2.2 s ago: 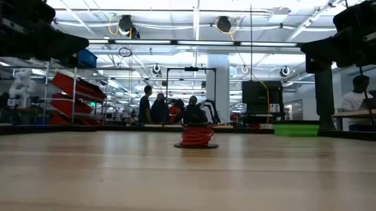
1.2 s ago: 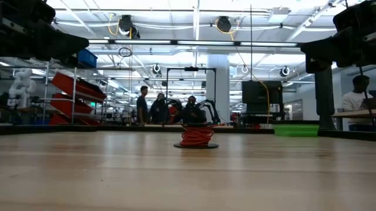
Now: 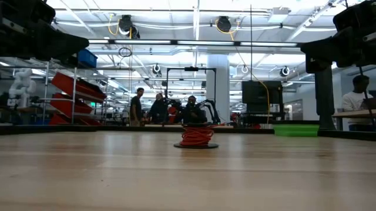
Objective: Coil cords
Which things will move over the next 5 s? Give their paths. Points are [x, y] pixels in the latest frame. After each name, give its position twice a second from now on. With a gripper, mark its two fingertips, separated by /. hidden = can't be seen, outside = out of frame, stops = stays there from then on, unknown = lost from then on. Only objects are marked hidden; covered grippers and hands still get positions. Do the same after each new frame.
left gripper: [88, 41]/[88, 45] [88, 41]/[88, 45] [89, 41]/[89, 45] [90, 42]/[90, 46] [85, 32]/[84, 36] [79, 23]/[77, 25] [76, 17]/[73, 19] outside outside outside outside
right gripper: [301, 46]/[301, 50] [301, 46]/[301, 50] [301, 46]/[301, 50] [301, 46]/[301, 50] [301, 46]/[301, 50] [301, 46]/[301, 50] [301, 46]/[301, 50] [301, 44]/[301, 48] [300, 35]/[300, 39] [293, 28]/[294, 32] [287, 20]/[287, 24]

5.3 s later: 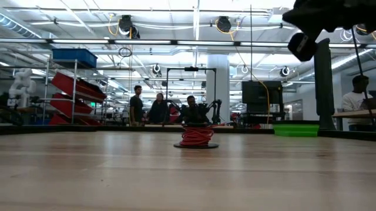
black spool of red cord: [196, 136] [196, 136] [196, 136] [196, 136] [197, 136] [197, 135] [199, 135] [202, 135] [205, 135] [210, 135] [214, 134]
left gripper: outside [162, 9]/[160, 15] [161, 40]/[157, 46] [172, 75]/[166, 84] [180, 89]/[174, 103] [187, 103]/[181, 122] [190, 110]/[184, 129] [190, 112]/[184, 127] [196, 117]/[190, 129] [204, 119]/[194, 126] [209, 120]/[198, 125]
right gripper: [283, 15]/[283, 19] [281, 63]/[285, 69] [283, 72]/[285, 83] [283, 71]/[288, 79] [283, 71]/[288, 79] [283, 70]/[288, 78] [283, 70]/[288, 78] [283, 70]/[287, 77] [283, 69]/[287, 77] [281, 68]/[284, 73] [280, 67]/[282, 71]

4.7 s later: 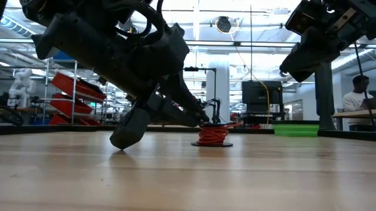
black spool of red cord: [212, 135] [215, 133] [218, 132] [218, 129] [220, 105] [222, 64] [218, 21] [214, 2] [213, 1] hidden hidden
left gripper: [208, 120]/[196, 125] [209, 120]/[200, 125] [211, 120]/[203, 124] [210, 118]/[205, 122] [208, 92]/[205, 96] [206, 53]/[203, 57] outside outside outside outside outside
right gripper: [280, 67]/[283, 72] [280, 67]/[282, 71] [279, 66]/[282, 71] [279, 66]/[281, 70] [275, 55]/[276, 60] [274, 40]/[276, 44] outside outside outside outside outside

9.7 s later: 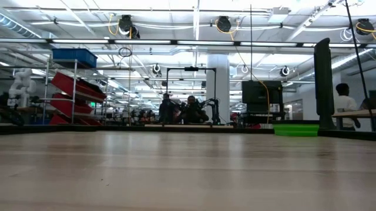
black spool of red cord: hidden hidden hidden [199, 35] [151, 105] [122, 122] [116, 121] [116, 122] [117, 122] [116, 122] [121, 122]
left gripper: outside outside outside outside outside outside [95, 38]/[79, 36] [110, 61]/[86, 62] [103, 78]/[75, 81] [107, 91]/[81, 98] [107, 100]/[87, 112]

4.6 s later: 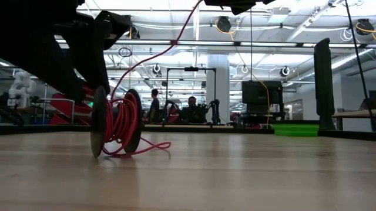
black spool of red cord: [116, 122] [122, 122] [128, 121] [133, 121] [137, 117] [143, 81] [157, 1] hidden hidden hidden hidden
left gripper: [108, 94]/[82, 101] [107, 102]/[88, 115] [106, 110]/[94, 128] [115, 105]/[106, 118] [123, 91]/[115, 101] [123, 54]/[117, 60] outside outside outside outside outside

